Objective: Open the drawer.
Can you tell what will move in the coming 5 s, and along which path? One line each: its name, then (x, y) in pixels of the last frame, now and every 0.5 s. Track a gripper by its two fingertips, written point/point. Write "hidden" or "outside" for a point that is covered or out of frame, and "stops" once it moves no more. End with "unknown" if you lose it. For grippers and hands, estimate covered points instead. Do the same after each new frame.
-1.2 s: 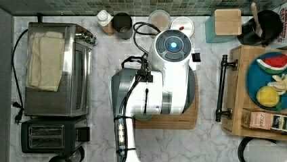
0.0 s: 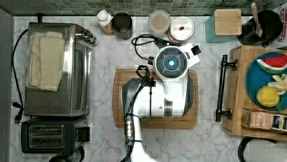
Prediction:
wooden drawer with black handle: (254, 91) (254, 91) (254, 91) (254, 91) (254, 91) (254, 91) (254, 91) (254, 91) (249, 91) (242, 90) (223, 87)
gripper: (178, 71)/(158, 65) (194, 77)/(173, 74) (215, 71)/(193, 69) (226, 83)/(206, 79) (230, 83)/(210, 80) (230, 78)/(210, 76) (226, 82)/(207, 79) (225, 83)/(206, 81) (223, 83)/(205, 79) (213, 82)/(196, 76) (193, 82)/(177, 74)

